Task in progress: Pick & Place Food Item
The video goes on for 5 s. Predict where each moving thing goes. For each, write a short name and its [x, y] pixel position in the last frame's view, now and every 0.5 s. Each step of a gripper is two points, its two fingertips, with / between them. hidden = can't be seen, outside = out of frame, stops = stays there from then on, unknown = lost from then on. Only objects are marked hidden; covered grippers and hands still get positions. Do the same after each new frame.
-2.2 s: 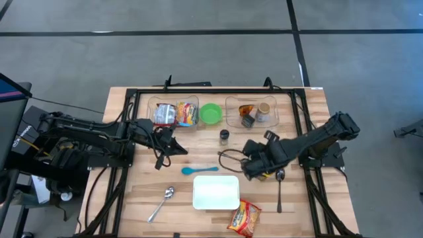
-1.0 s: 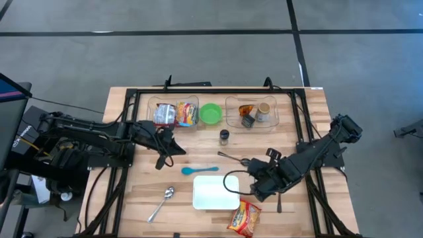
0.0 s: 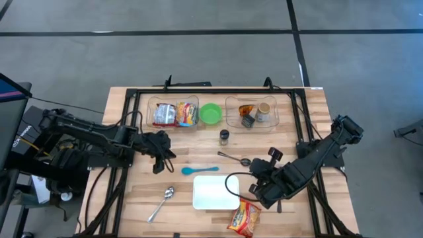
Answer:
robot's left gripper: [176, 157]/[176, 157] [179, 161]/[179, 161] [181, 164]/[181, 164] [181, 162]/[182, 166] [181, 162]/[182, 166] [181, 164]/[182, 167] [182, 169]/[183, 172] [183, 171]/[184, 174] stops

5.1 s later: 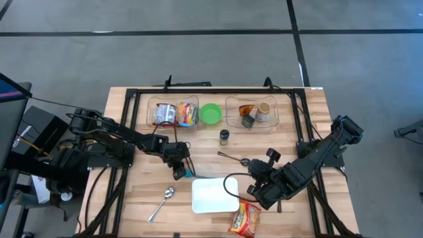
teal silicone spoon: [200, 175] [202, 171] [204, 164] [206, 166] [205, 182] [208, 192] [211, 195] [212, 194] stops
robot's left gripper: [184, 171]/[184, 171] [186, 166]/[186, 166] [190, 155]/[190, 155] [192, 159]/[192, 159] [192, 174]/[192, 174] [196, 181]/[196, 181] [200, 185]/[200, 185] [201, 181]/[201, 181] [201, 180]/[201, 180] stops

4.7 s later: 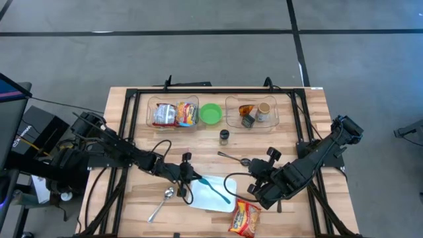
robot's left gripper: [201, 178]/[201, 178] [201, 177]/[201, 179] [202, 176]/[202, 179] [196, 165]/[196, 165] [195, 164]/[195, 164] [195, 170]/[195, 170] stops
robot's right gripper: [251, 166]/[251, 166] [251, 166]/[251, 166] [251, 166]/[251, 166] [251, 166]/[251, 166] [242, 173]/[242, 173] [235, 179]/[235, 179] [231, 182]/[231, 182] [229, 184]/[229, 184] [230, 181]/[230, 181] [230, 176]/[230, 176] [229, 176]/[229, 176]

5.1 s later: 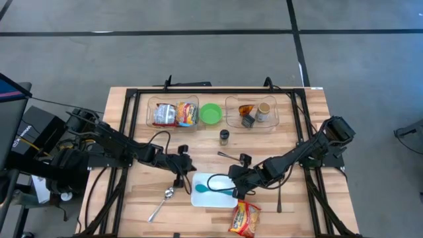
robot's left gripper: [196, 170]/[196, 170] [196, 165]/[196, 165] [196, 156]/[196, 156] stops
robot's right gripper: [229, 176]/[229, 176] [226, 179]/[226, 179] [225, 179]/[225, 179] [238, 173]/[238, 173] [249, 169]/[249, 169] [257, 175]/[257, 175] [264, 171]/[264, 171] [267, 163]/[267, 163] [275, 155]/[275, 155] [278, 161]/[278, 161] [272, 165]/[272, 164]

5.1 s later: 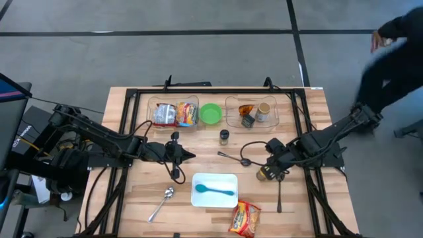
robot's right gripper: [270, 165]/[271, 165] [264, 173]/[271, 166] [262, 173]/[270, 164] [261, 173]/[270, 164] [260, 176]/[268, 166] [258, 177]/[266, 168] [257, 180]/[265, 171] stops

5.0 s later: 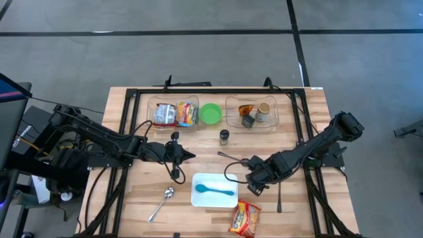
robot's right gripper: [256, 182]/[263, 173] [257, 182]/[263, 174] [257, 182]/[263, 174] [257, 182]/[263, 174] [257, 182]/[263, 174] [254, 181]/[260, 173] [247, 163]/[252, 154] [240, 131]/[246, 122] [255, 115]/[263, 109] stops

